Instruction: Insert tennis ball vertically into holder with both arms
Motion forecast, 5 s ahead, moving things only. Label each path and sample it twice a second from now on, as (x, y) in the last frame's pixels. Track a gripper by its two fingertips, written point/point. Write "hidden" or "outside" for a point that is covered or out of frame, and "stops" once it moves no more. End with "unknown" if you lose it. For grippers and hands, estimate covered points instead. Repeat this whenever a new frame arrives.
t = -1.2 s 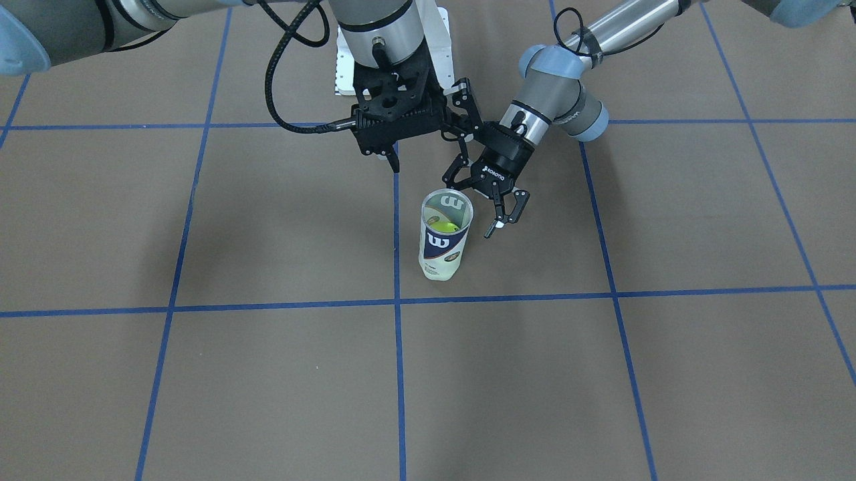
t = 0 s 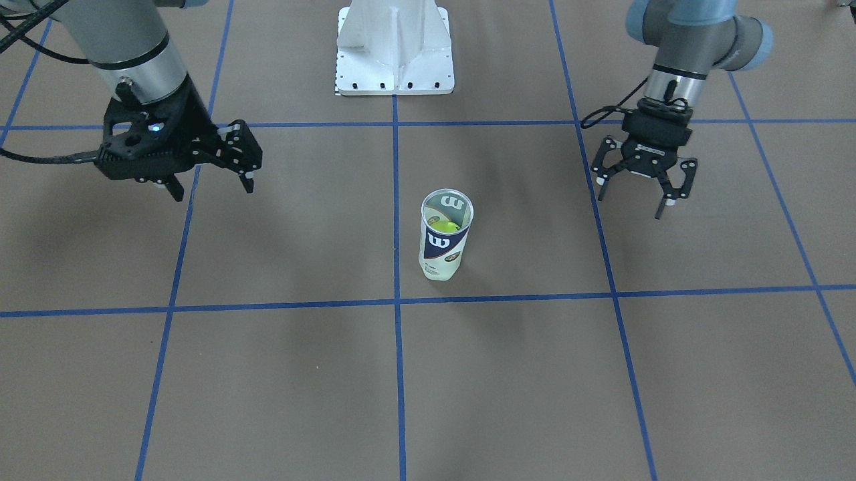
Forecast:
robot's left gripper: (655, 217)/(604, 201) (833, 255)/(768, 244) outside/(827, 256) outside/(827, 240) outside outside outside outside outside outside outside
robot's right gripper: (252, 190)/(188, 198) (110, 245)/(39, 257) outside outside outside outside outside outside outside outside outside

